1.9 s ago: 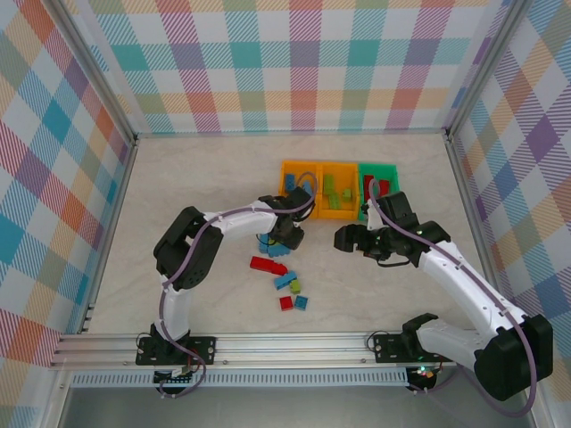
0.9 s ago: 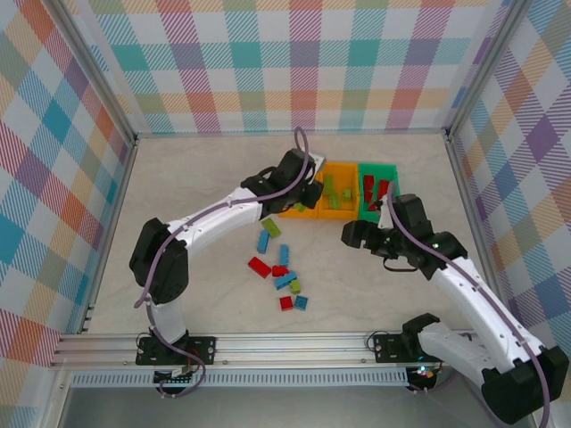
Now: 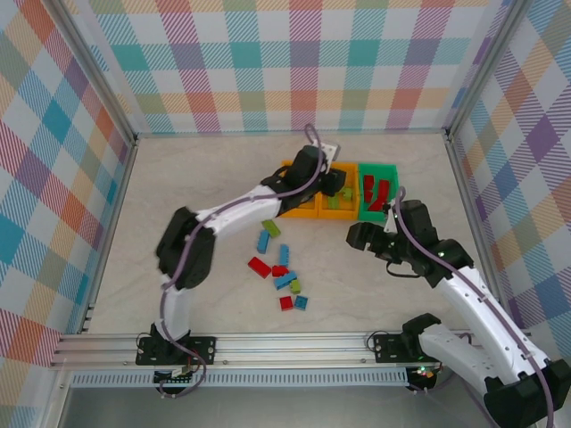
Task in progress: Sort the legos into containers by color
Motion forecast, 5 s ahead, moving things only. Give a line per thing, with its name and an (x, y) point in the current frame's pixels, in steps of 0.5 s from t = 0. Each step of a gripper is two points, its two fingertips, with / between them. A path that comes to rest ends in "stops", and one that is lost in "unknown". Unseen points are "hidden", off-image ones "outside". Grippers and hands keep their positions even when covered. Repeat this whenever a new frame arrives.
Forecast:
long blue brick: (284, 254) (284, 254) (285, 249) (287, 242) hidden (297, 185) stops
robot's left gripper: (331, 171)/(343, 175) (259, 210)/(279, 234) (238, 253)/(253, 289) (234, 256)/(250, 292) (234, 256)/(249, 291) (233, 253)/(250, 288) (225, 246)/(248, 275) (224, 209)/(254, 206) (249, 219)/(270, 210) (255, 230)/(274, 223) (256, 229)/(268, 226)
robot's right gripper: (349, 236)/(371, 244) (310, 246)/(332, 250) (281, 254)/(296, 254) (282, 256)/(291, 255) (288, 217)/(295, 216) (297, 181)/(307, 180) (301, 180)/(313, 179) (327, 218)/(346, 216) (328, 230)/(350, 229) stops

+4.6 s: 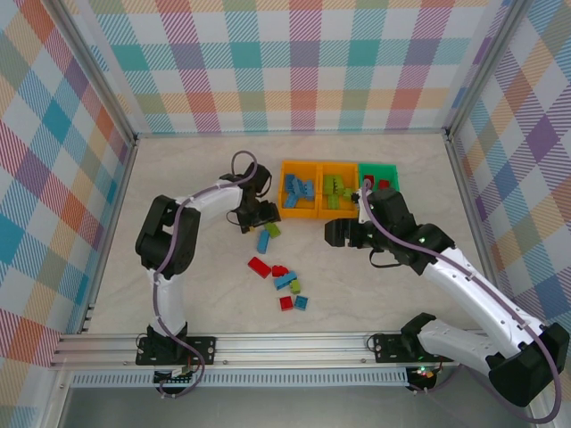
long lime green brick: (271, 227) (266, 222) (260, 217) (270, 208) (303, 194) (329, 183) (329, 183) (329, 183) (329, 183) hidden hidden
long blue brick: (263, 242) (260, 243) (258, 245) (256, 246) (256, 246) (256, 246) (256, 246) (256, 246) hidden (301, 181) (305, 188)
robot's left gripper: (255, 229)/(274, 223) (255, 229)/(266, 226) (247, 225)/(255, 223) (261, 188)/(269, 186) (323, 166)/(332, 165) (314, 167)/(331, 167) (215, 193)/(242, 206) (218, 253)/(238, 285) (219, 253)/(237, 287) (218, 250)/(237, 284) (212, 244)/(237, 273)
robot's right gripper: (327, 231)/(350, 229) (326, 229)/(350, 227) (326, 228)/(350, 228) (335, 221)/(361, 223) (357, 218)/(384, 225) (352, 223)/(378, 229) (286, 248)/(310, 244) (253, 252)/(268, 245) (263, 247)/(270, 244) (298, 186)/(306, 185) (294, 181)/(307, 180)

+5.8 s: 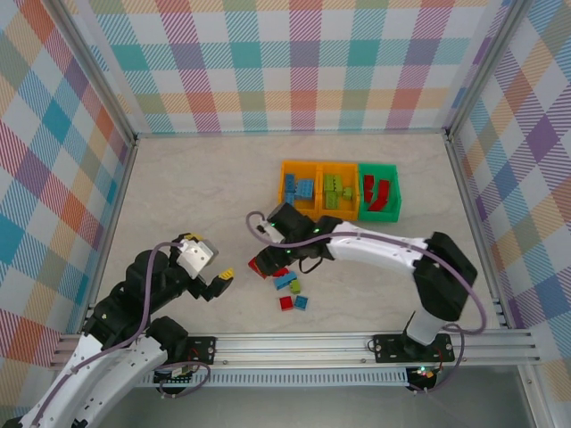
long red brick: (260, 267) hidden (293, 200) (350, 194) (370, 192) hidden (370, 192) stops
robot's left gripper: (204, 240)/(231, 267) (206, 242)/(231, 272) (210, 245)/(233, 275) (210, 245)/(233, 276) (210, 246)/(234, 276) (226, 238)/(252, 257) (265, 271)/(286, 285) (275, 276)/(285, 284) (280, 277)/(285, 282) (282, 237)/(288, 241) (293, 183)/(299, 185)
robot's right gripper: (262, 264)/(279, 251) (255, 271)/(266, 261) (262, 236)/(269, 232) (356, 179)/(364, 181) (369, 174)/(383, 182) (325, 206)/(340, 210) (328, 241)/(346, 244) (326, 241)/(343, 244) (325, 241)/(342, 245) (330, 233)/(347, 237) (333, 233)/(350, 238)

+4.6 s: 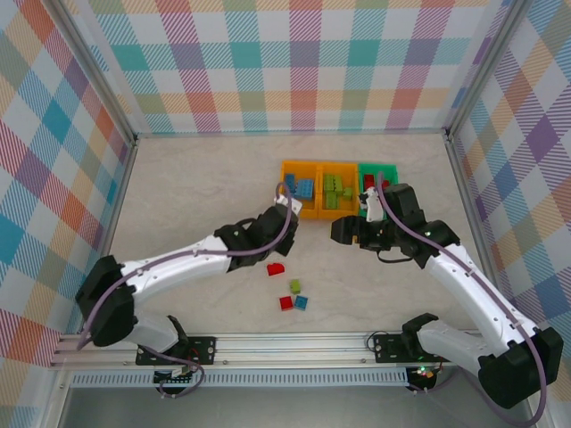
rounded red brick: (276, 268) (276, 268) (276, 268) (276, 268) (276, 268) (276, 268) hidden hidden hidden (381, 190) hidden
robot's left gripper: (281, 224)/(287, 227) (294, 179)/(301, 181) (291, 178)/(302, 182) (238, 207)/(251, 220) (214, 265)/(227, 300) (216, 267)/(227, 305) (218, 268)/(227, 307) (227, 255)/(240, 293) (228, 245)/(247, 280) (227, 244)/(248, 276) (217, 232)/(248, 236)
robot's right gripper: (330, 233)/(347, 237) (334, 235)/(350, 240) (332, 236)/(349, 241) (290, 260)/(310, 259) (270, 280)/(286, 258) (272, 282)/(277, 264) (275, 272)/(276, 267) (316, 207)/(321, 205) (382, 188)/(387, 190) (378, 180)/(388, 184) (347, 188)/(360, 193)

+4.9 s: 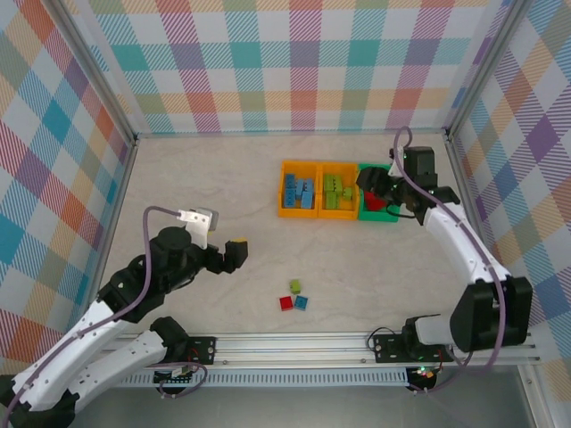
small lime green brick: (295, 286) (295, 286) (295, 286) hidden hidden hidden (327, 202) stops
square blue brick: (301, 302) (301, 302) (301, 302) (301, 302) (301, 302) (301, 302) (301, 302) (301, 302) (301, 302) (301, 302) (307, 288)
robot's left gripper: (213, 229)/(245, 240) (260, 266)/(288, 261) (279, 283)/(304, 279) (285, 286)/(299, 284) (297, 266)/(304, 266) (323, 186)/(330, 186) (327, 178)/(339, 178) (283, 201)/(299, 208) (233, 251)/(248, 284) (241, 259)/(249, 296) (243, 263)/(249, 302)
robot's right gripper: (358, 179)/(370, 186) (334, 232)/(354, 236) (335, 240)/(361, 244) (339, 245)/(365, 249) (340, 262)/(365, 267) (343, 254)/(369, 259) (343, 252)/(369, 259) (330, 255)/(354, 264) (300, 297)/(325, 303) (295, 298)/(314, 305) (300, 293)/(309, 297)

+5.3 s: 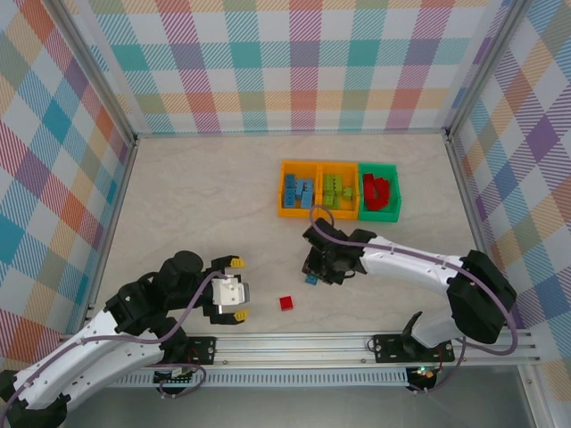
square blue brick: (311, 277) hidden hidden hidden (297, 174) stops
square red brick: (285, 303) (285, 303) (285, 303) (285, 303) (285, 303) hidden hidden hidden hidden (374, 182) (374, 182)
robot's left gripper: (245, 268)/(248, 307) (247, 271)/(249, 310) (244, 262)/(250, 299) (246, 271)/(247, 309) (247, 281)/(243, 319) (247, 281)/(243, 319) (248, 266)/(252, 305) (257, 227)/(278, 258) (238, 223)/(268, 236) (192, 218)/(227, 222) (174, 222)/(208, 222)
robot's right gripper: (309, 271)/(317, 275) (304, 187)/(312, 188) (302, 173)/(317, 174) (289, 205)/(309, 202) (275, 303)/(298, 294) (283, 303)/(291, 300) (306, 251)/(314, 251) (373, 192)/(380, 197) (371, 174)/(387, 184) (393, 206)/(424, 215) (386, 210)/(415, 214)

